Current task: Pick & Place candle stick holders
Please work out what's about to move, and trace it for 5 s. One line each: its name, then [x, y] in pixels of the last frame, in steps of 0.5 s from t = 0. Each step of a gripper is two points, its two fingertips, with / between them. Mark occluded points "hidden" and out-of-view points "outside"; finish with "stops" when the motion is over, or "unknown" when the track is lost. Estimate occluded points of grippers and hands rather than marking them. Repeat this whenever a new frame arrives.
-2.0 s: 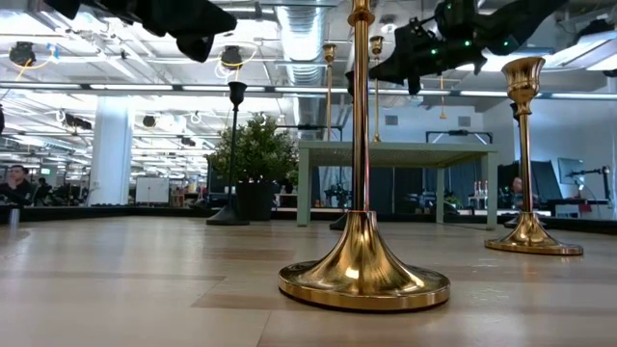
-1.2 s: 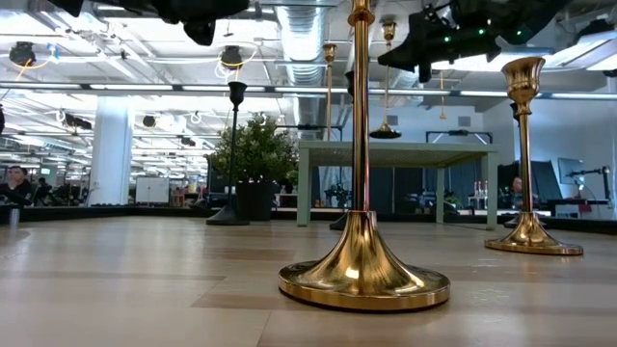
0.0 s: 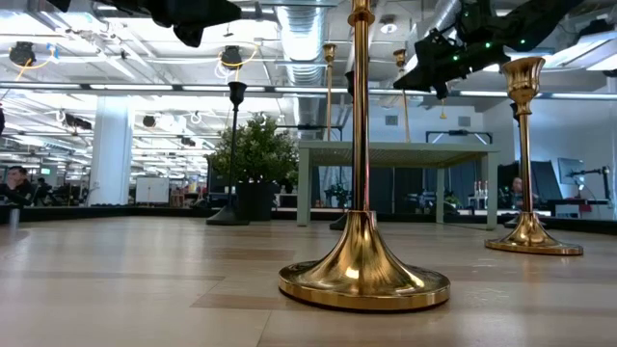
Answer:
gold candlestick holder: [405, 104] [400, 99] [405, 105] [423, 97] [427, 98] [418, 96] [398, 89] [392, 89] [415, 97] [427, 102] [429, 102]
robot's right gripper: [393, 85]/[393, 85] [386, 77]/[386, 77] [393, 85]/[393, 85] [407, 75]/[407, 75] [414, 81]/[414, 81] [409, 87]/[409, 87] [383, 66]/[383, 66] [378, 71]/[378, 71] [405, 76]/[405, 76] [417, 81]/[417, 81] [415, 88]/[415, 88]

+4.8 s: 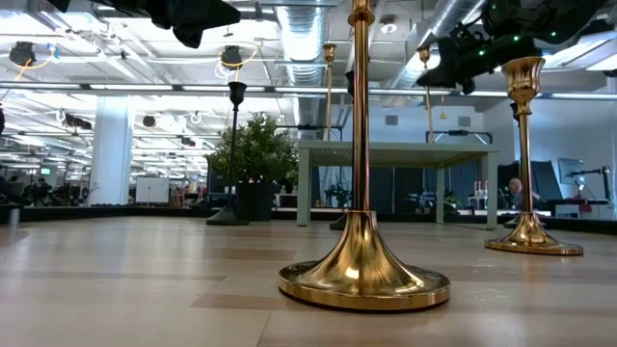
robot's right gripper: [416, 83]/[416, 83] [415, 89]/[415, 89] [415, 94]/[416, 95] [422, 77]/[427, 84] [458, 32]/[461, 41] [477, 15]/[477, 25] [473, 20]/[472, 31] [487, 52]/[490, 63] [494, 116]/[502, 122] [490, 130]/[499, 135] [514, 145]/[522, 149]

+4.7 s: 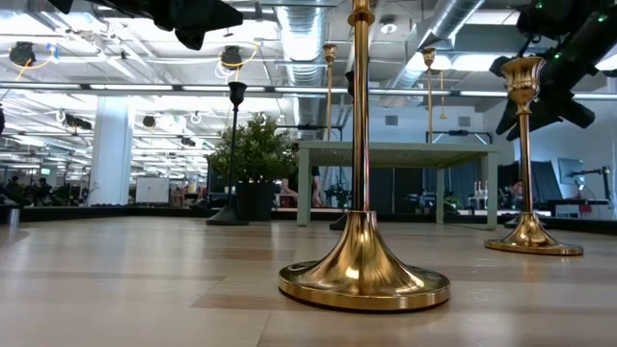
black candlestick holder: [522, 167] [522, 167] [522, 167] [520, 161] [518, 150] [516, 140] [479, 96] [434, 61] [382, 71] [371, 88] [367, 91]
robot's right gripper: [498, 136]/[507, 140] [521, 148]/[531, 150] [503, 139]/[525, 143] [502, 147]/[517, 146] [510, 148]/[511, 148] [505, 123]/[506, 123] [504, 60]/[504, 60] [424, 38]/[424, 38] [371, 59]/[371, 59] [365, 81]/[365, 81] [362, 80]/[362, 80]

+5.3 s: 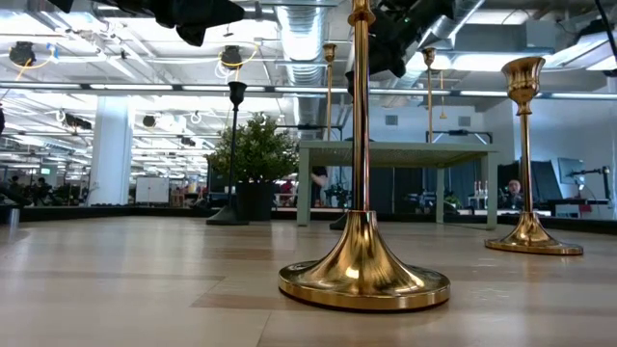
black candlestick holder: [364, 88] [368, 91] [376, 98] [381, 101] stops
robot's right gripper: [356, 76]/[356, 76] [361, 82]/[361, 82] [369, 88]/[369, 88] [373, 91]/[373, 91] [373, 91]/[373, 91] [373, 91]/[373, 91] [372, 90]/[372, 90] [372, 90]/[372, 90] [372, 90]/[377, 94] [375, 93]/[386, 99] [377, 93]/[387, 100]

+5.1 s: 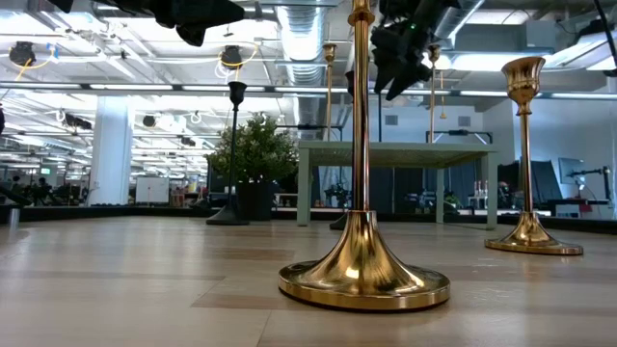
robot's right gripper: [376, 93]/[387, 100] [374, 91]/[384, 99] [374, 90]/[384, 98] [372, 89]/[383, 98] [376, 94]/[391, 102] [374, 93]/[389, 101] [372, 92]/[387, 100] [370, 91]/[384, 99] [376, 94]/[392, 100] [375, 94]/[392, 99] [372, 73]/[388, 80]

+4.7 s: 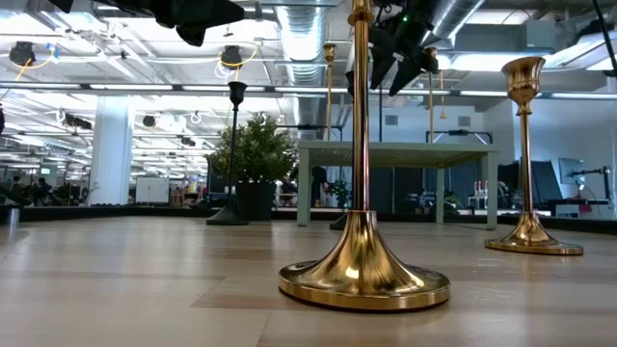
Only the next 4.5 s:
robot's left gripper: [240, 12]/[239, 11] [240, 11]/[239, 11] [239, 12]/[239, 11] [239, 11]/[239, 11] [240, 10]/[240, 10] [240, 9]/[240, 8] [241, 7]/[240, 7] [231, 24]/[231, 24] [196, 103]/[196, 103] [196, 124]/[196, 124]
robot's right gripper: [373, 89]/[390, 95] [380, 68]/[396, 76] [417, 59]/[426, 65] [445, 46]/[448, 50] [461, 72]/[461, 83] [462, 114]/[459, 119] [456, 108]/[454, 114] [456, 108]/[454, 114] [455, 107]/[454, 115] [452, 104]/[452, 112]

